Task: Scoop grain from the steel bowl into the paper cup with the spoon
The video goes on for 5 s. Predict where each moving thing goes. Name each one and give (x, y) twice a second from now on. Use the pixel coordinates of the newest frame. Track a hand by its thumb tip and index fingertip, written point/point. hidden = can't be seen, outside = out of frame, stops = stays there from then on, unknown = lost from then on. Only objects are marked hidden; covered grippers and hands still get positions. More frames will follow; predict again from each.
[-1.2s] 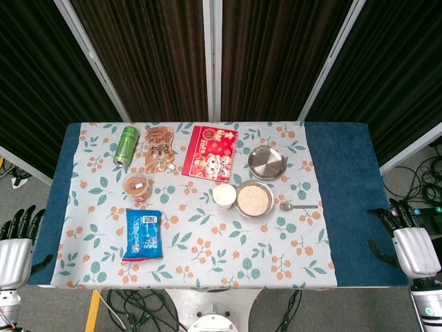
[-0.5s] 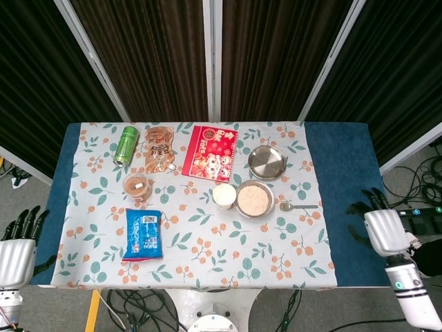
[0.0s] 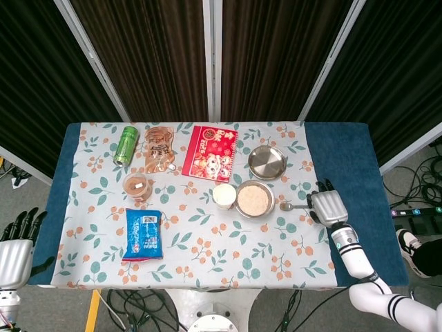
metal spoon: (298, 207) (298, 207) (298, 207) (297, 206) (298, 200) (289, 192) (272, 192) (268, 193) (269, 192) (256, 185) (239, 184)
right robot hand: (311, 212)/(309, 203) (307, 210)/(304, 202) (305, 210)/(302, 203) (304, 209)/(301, 204) (305, 203)/(302, 198) (296, 194)/(291, 186) (277, 193)/(270, 184) (272, 193)/(265, 184) (274, 192)/(267, 183) (262, 186)/(253, 175) (243, 184)/(233, 173)

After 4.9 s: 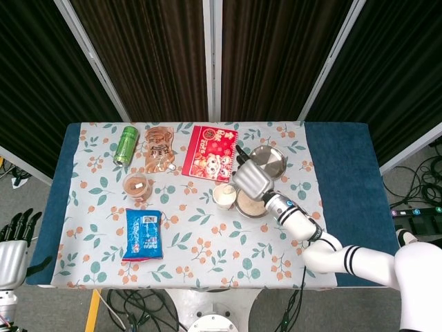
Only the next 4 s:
metal spoon: (240, 184) (234, 184) (231, 181) (229, 181) (235, 178) (274, 162) (272, 164) stops
right robot hand: (244, 185)/(234, 174) (239, 181)/(231, 170) (238, 178)/(234, 171) (236, 177)/(232, 172) (242, 176)/(240, 167) (277, 165)/(270, 154) (278, 167)/(273, 159) (269, 167)/(267, 149) (295, 173)/(287, 145)

